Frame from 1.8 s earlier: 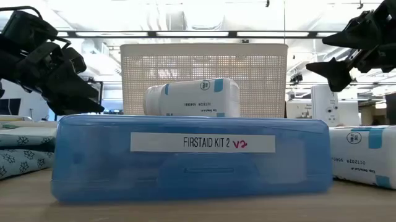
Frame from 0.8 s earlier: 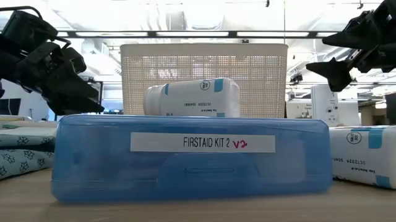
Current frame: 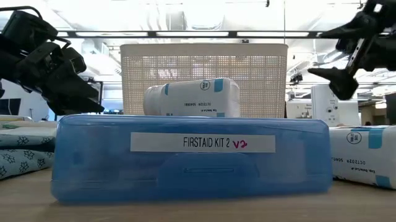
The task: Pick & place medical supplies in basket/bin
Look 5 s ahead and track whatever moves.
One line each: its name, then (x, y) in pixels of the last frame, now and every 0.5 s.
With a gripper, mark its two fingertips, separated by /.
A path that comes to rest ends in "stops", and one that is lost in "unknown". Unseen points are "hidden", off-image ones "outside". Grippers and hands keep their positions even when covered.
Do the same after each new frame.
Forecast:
robot's right gripper: (317, 39)/(308, 70) (314, 25)/(308, 58) outside/(321, 2) (359, 62)/(358, 86) (361, 104)/(344, 107) (365, 136)/(344, 132) (364, 155)/(343, 146) (365, 156)/(347, 146) (363, 149)/(356, 146) (321, 46)/(317, 57) (241, 17)/(249, 25)

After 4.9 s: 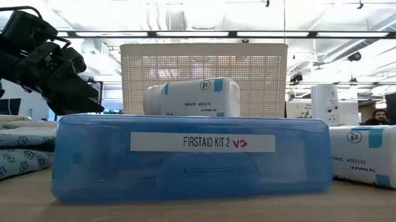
robot's left gripper: (100, 115)/(97, 105) (100, 116)/(96, 105) (100, 116)/(97, 105) (100, 114)/(102, 97) (113, 75)/(115, 53) (58, 96)/(69, 92) (58, 115)/(71, 117) (70, 120)/(82, 122) (73, 134)/(82, 139) (73, 143)/(80, 145) (81, 87)/(88, 85)
robot's right gripper: outside/(257, 3) (232, 51)/(240, 57) (213, 31)/(223, 35) (209, 19)/(218, 22) (209, 19)/(220, 24) (210, 21)/(221, 25) (212, 24)/(223, 27) (212, 24)/(223, 28) (214, 27)/(225, 31) (214, 28)/(225, 32) (216, 30)/(227, 33)

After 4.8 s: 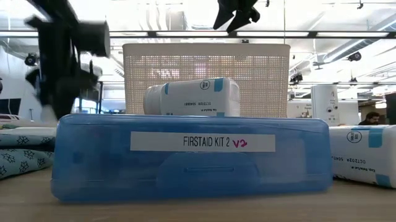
small white container: (53, 117) (113, 49) (169, 22) hidden hidden hidden hidden hidden hidden hidden hidden
robot's left gripper: (58, 121)/(65, 122) (125, 25)/(131, 19) (176, 29)/(180, 25) (198, 60)/(203, 56) (163, 55)/(165, 50) (99, 62)/(100, 56) (112, 102)/(108, 99) (117, 105)/(116, 106) (116, 116)/(114, 118) (115, 130)/(112, 134) (118, 128)/(117, 130)
robot's right gripper: (215, 29)/(226, 33) (216, 30)/(227, 33) (224, 37)/(234, 38) (245, 41)/(256, 40) (245, 42)/(256, 40) (231, 43)/(241, 41) (228, 48)/(238, 47) (230, 49)/(239, 48) stops

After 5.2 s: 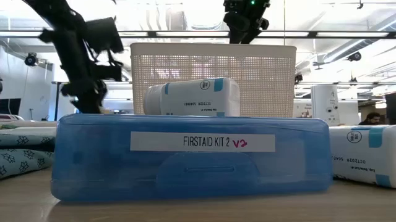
small yellow packet: (104, 117) (123, 35) (163, 35) hidden hidden hidden hidden hidden hidden hidden hidden
robot's left gripper: (103, 122)/(101, 124) (124, 33)/(129, 28) (169, 49)/(175, 43) (127, 17)/(131, 12) (93, 71)/(86, 65) (98, 115)/(91, 114) (94, 137)/(87, 139) (103, 139)/(99, 140) (114, 60)/(114, 55) (170, 15)/(175, 10) (185, 69)/(190, 69)
robot's right gripper: (231, 50)/(240, 49) (231, 51)/(241, 50) (231, 51)/(241, 49) (233, 53)/(242, 51) (234, 59)/(242, 56) (235, 60)/(242, 56) (236, 60)/(242, 57) (236, 60)/(242, 56) (235, 60)/(240, 55) (231, 54)/(237, 50) (240, 37)/(249, 36)

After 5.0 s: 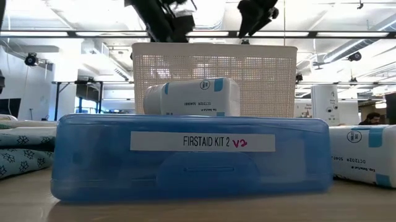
white perforated basket: (214, 101) (214, 101) (214, 101) (214, 101) (214, 101) (214, 101) (214, 101) (220, 101) (224, 101) stops
white bottle with yellowish label: (7, 130) (7, 130) (7, 130) (7, 130) (7, 130) (7, 130) (7, 130) (17, 124) (49, 95) (103, 53) (165, 13)
robot's left gripper: (185, 69)/(190, 69) (171, 71)/(178, 70) (106, 48)/(121, 41) (36, 84)/(52, 89) (9, 111)/(29, 119) (18, 123)/(37, 131) (12, 134)/(30, 145) (33, 133)/(46, 141) (75, 95)/(86, 101) (127, 31)/(141, 32) outside
robot's right gripper: (240, 37)/(249, 36) (248, 43)/(257, 42) (236, 40)/(245, 39) (232, 40)/(242, 41) (236, 57)/(245, 56) (232, 56)/(242, 56) stops

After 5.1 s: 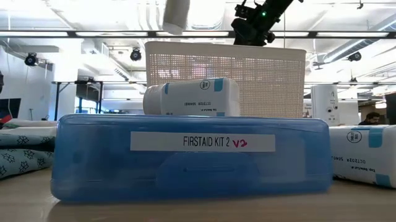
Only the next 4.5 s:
white bottle with yellowish label: (178, 5) (187, 51) hidden hidden hidden hidden hidden hidden hidden hidden
robot's left gripper: outside (189, 31)/(201, 27) (184, 33)/(196, 29) (114, 52)/(124, 51) (59, 93)/(61, 94) (26, 119)/(26, 119) outside (5, 129)/(6, 130) outside outside

